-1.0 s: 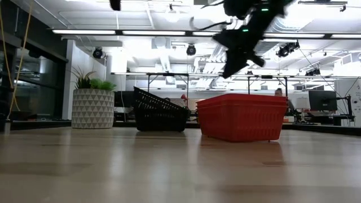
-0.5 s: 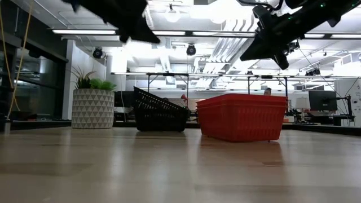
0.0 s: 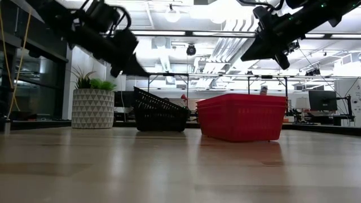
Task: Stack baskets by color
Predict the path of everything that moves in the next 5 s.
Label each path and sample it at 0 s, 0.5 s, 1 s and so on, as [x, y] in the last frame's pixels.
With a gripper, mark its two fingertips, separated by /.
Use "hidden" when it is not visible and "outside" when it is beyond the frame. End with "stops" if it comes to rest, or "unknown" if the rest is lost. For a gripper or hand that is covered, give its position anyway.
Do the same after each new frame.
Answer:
black plastic basket: [160, 108] [161, 117] stops
robot's left gripper: [150, 75]/[150, 75] [139, 91]/[139, 91] [152, 57]/[152, 57] outside outside outside outside [85, 9]/[85, 9] [84, 39]/[84, 39] stops
robot's right gripper: [242, 60]/[242, 60] [242, 60]/[242, 60] [237, 51]/[237, 51] [232, 13]/[232, 13] outside outside [237, 5]/[237, 5] [237, 13]/[237, 13] [238, 9]/[238, 9] [244, 13]/[244, 13] [289, 3]/[289, 3]

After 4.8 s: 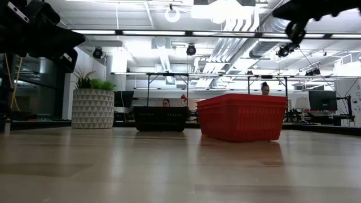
robot's right gripper: [270, 16]/[270, 16] outside [282, 37]/[282, 37] [282, 50]/[282, 50] [292, 44]/[292, 44] stops

